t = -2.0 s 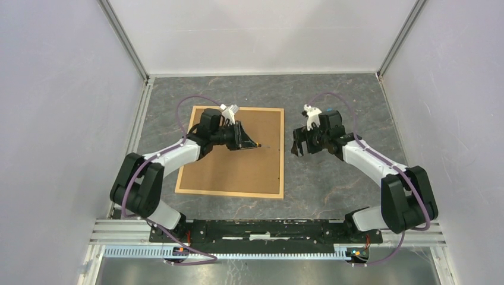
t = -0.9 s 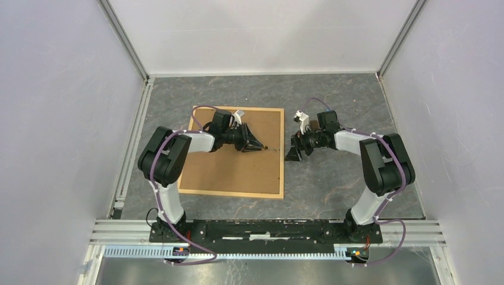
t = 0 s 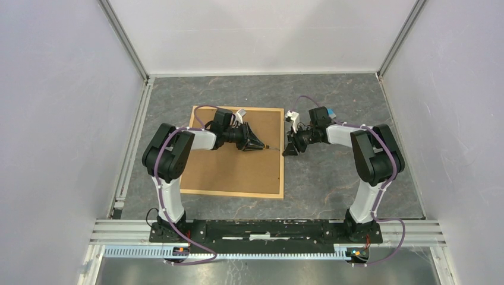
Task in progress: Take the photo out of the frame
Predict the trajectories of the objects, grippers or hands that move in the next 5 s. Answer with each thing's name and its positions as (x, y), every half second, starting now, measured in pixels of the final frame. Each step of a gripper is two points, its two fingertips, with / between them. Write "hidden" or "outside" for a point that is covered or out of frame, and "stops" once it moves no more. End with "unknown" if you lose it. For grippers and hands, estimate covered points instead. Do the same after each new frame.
wooden picture frame: (234, 150) (234, 150) (234, 150) (233, 150) (233, 150) (233, 150) (233, 150) (236, 146) (241, 137) stops
black and orange screwdriver: (264, 146) (264, 146) (267, 145) (270, 143) (265, 134) (251, 120) (243, 121) (241, 123) (244, 128) (255, 144) (266, 157)
robot's left gripper: (263, 148)/(265, 146) (264, 148)/(265, 147) (268, 150)/(270, 149) (272, 149)/(274, 148) (270, 131)/(273, 130) (247, 121)/(250, 121) (244, 124)/(246, 123) (241, 125)/(244, 124) (243, 127)/(245, 126) (253, 148)/(255, 147) (268, 158)/(269, 157)
robot's right gripper: (282, 154)/(284, 150) (282, 154)/(283, 152) (282, 153)/(283, 152) (282, 153)/(283, 152) (285, 151)/(291, 148) (276, 152)/(286, 148) (276, 150)/(284, 148) (282, 141)/(282, 141) (291, 129)/(292, 129) (291, 129)/(304, 126) (293, 162)/(299, 161)

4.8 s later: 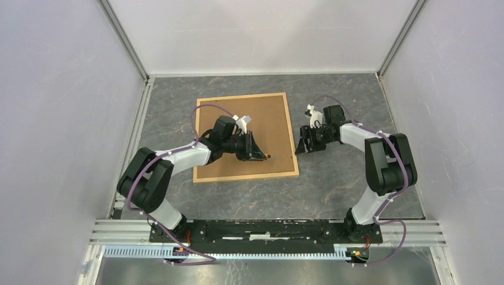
black and orange screwdriver: (264, 156) (268, 158) (272, 154) (273, 155) (273, 156) (274, 156) (276, 153) (273, 144) (258, 127) (254, 130) (251, 132)
robot's left gripper: (263, 158)/(265, 157) (268, 161)/(270, 159) (271, 156)/(274, 155) (272, 158)/(274, 157) (273, 159)/(275, 157) (274, 159)/(276, 158) (278, 158)/(280, 157) (276, 146)/(278, 145) (256, 130)/(258, 129) (252, 135)/(254, 134) (251, 135)/(254, 134)
robot's right gripper: (296, 153)/(305, 151) (293, 164)/(296, 164) (293, 166)/(295, 166) (293, 166)/(295, 166) (292, 166)/(294, 166) (292, 166)/(294, 166) (292, 166)/(293, 166) (287, 164)/(294, 162) (286, 156)/(294, 154) stops

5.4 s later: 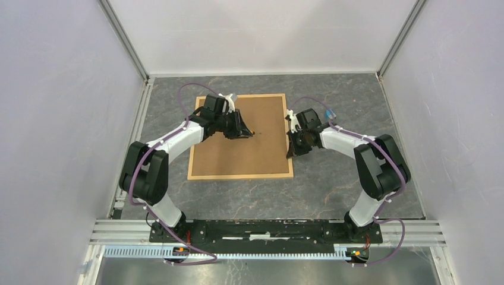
wooden picture frame: (240, 135) (243, 136) (243, 136) (243, 136) (243, 137) (241, 140) (239, 143) (237, 150) (236, 157) stops
black and orange screwdriver: (249, 133) (247, 135) (247, 135) (246, 135) (245, 135) (243, 134) (240, 133) (241, 136) stops
robot's left gripper: (249, 136)/(252, 135) (247, 137)/(250, 137) (247, 137)/(249, 137) (246, 137)/(249, 137) (245, 138)/(248, 138) (245, 138)/(248, 137) (239, 135)/(242, 135) (237, 139)/(240, 139) (240, 144)/(242, 144) (243, 137)/(245, 136) (242, 137)/(244, 136)
robot's right gripper: (291, 156)/(291, 156) (291, 154)/(299, 151) (290, 156)/(298, 153) (295, 155)/(295, 155) (288, 155)/(299, 150) (296, 158)/(297, 157) (295, 156)/(295, 156) (283, 128)/(283, 128) (274, 121)/(276, 105) (285, 147)/(299, 139) (282, 154)/(291, 151)

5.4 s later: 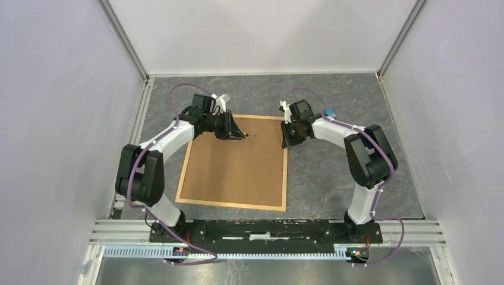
black and orange screwdriver: (243, 135) (253, 130) (264, 128) (266, 129) (267, 130) (267, 130) (266, 131) (268, 130) (268, 129) (266, 127) (251, 117)
robot's left gripper: (242, 137)/(244, 137) (255, 128)/(257, 127) (264, 131)/(266, 130) (265, 133)/(267, 132) (267, 134)/(268, 132) (266, 134)/(268, 132) (266, 135)/(268, 134) (269, 134)/(271, 132) (274, 134)/(276, 133) (267, 131)/(270, 130) (252, 120)/(254, 118)
robot's right gripper: (285, 146)/(288, 145) (284, 141)/(292, 137) (288, 141)/(294, 137) (284, 143)/(288, 140) (283, 143)/(287, 140) (285, 142)/(287, 140) (285, 141)/(287, 139) (285, 139)/(286, 138) (286, 137)/(286, 137) (286, 134)/(291, 131) (283, 135)/(289, 132)

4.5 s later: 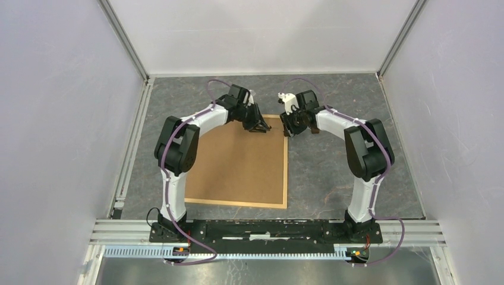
black and orange screwdriver: (265, 127) (250, 117) (250, 121) (250, 122) (250, 122) (249, 123) (249, 125) stops
robot's left gripper: (266, 131)/(269, 129) (252, 120)/(254, 119) (251, 125)/(253, 124) (251, 125)/(253, 124) (250, 126)/(253, 125) (250, 127)/(253, 126) (250, 128)/(252, 126) stops
robot's right gripper: (286, 134)/(292, 131) (282, 135)/(288, 132) (280, 133)/(287, 131) (280, 130)/(285, 129) (281, 129)/(285, 129) (278, 130)/(288, 129) (279, 128)/(285, 127) (283, 127)/(283, 127) (278, 128)/(289, 126) (279, 130)/(288, 128) (282, 129)/(286, 129)

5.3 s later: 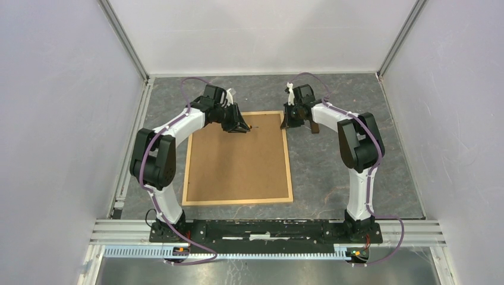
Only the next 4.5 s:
wooden picture frame: (237, 157) (243, 157) (248, 163) (248, 163) (248, 163) (247, 146) (247, 146) (247, 146) (244, 144) (243, 142)
black and orange screwdriver: (247, 128) (244, 131) (240, 132) (240, 132) (239, 131) (237, 131) (236, 131) stops
robot's left gripper: (247, 131)/(249, 130) (244, 135)/(247, 134) (240, 136)/(243, 135) (240, 135)/(242, 134) (240, 135)/(242, 134) (238, 136)/(240, 135) (236, 135)/(238, 134) (234, 136)/(237, 135) stops
robot's right gripper: (285, 127)/(285, 127) (281, 120)/(281, 120) (259, 116)/(263, 108) (289, 117)/(300, 107) (303, 154)/(309, 146) (292, 120)/(296, 112) (293, 125)/(304, 116) (293, 158)/(307, 154) (290, 145)/(297, 143) (287, 129)/(291, 125)

